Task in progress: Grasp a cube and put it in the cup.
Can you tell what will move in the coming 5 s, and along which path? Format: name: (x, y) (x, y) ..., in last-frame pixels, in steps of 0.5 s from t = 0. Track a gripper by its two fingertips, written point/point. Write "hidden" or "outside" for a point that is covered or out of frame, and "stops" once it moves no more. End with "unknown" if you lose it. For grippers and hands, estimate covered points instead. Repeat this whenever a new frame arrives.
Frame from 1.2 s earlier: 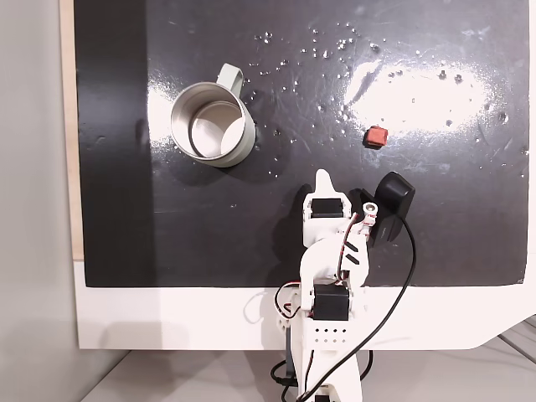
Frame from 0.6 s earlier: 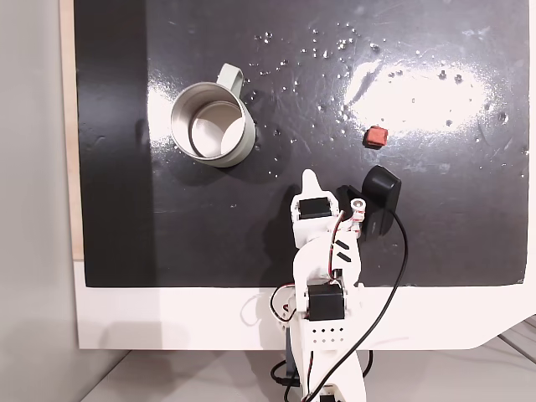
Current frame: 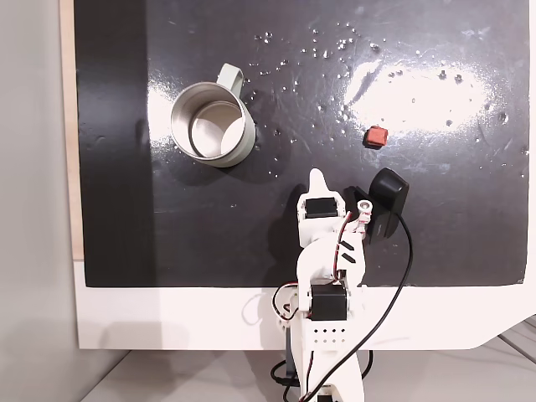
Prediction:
gripper: (320, 171)/(320, 171) (330, 149)/(330, 149) (369, 131)/(369, 131) (385, 142)/(385, 142) (378, 148)/(378, 148) (375, 149)/(376, 144) (372, 156)/(377, 122) (380, 158)/(385, 128) (382, 151)/(386, 123) (380, 154)/(384, 127) (379, 151)/(381, 128)

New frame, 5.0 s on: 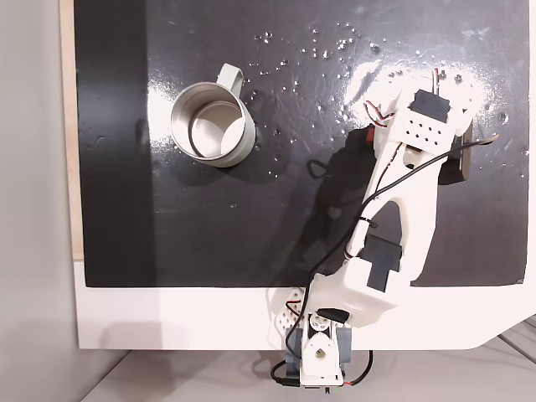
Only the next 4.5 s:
gripper: (379, 151)/(381, 128) (377, 151)/(378, 139) (377, 144)/(379, 132) (374, 121)/(375, 106) (345, 113)/(345, 98) (255, 104)/(251, 91) (200, 128)/(192, 116) (191, 134)/(182, 123) (192, 134)/(169, 104) (195, 132)/(172, 102)

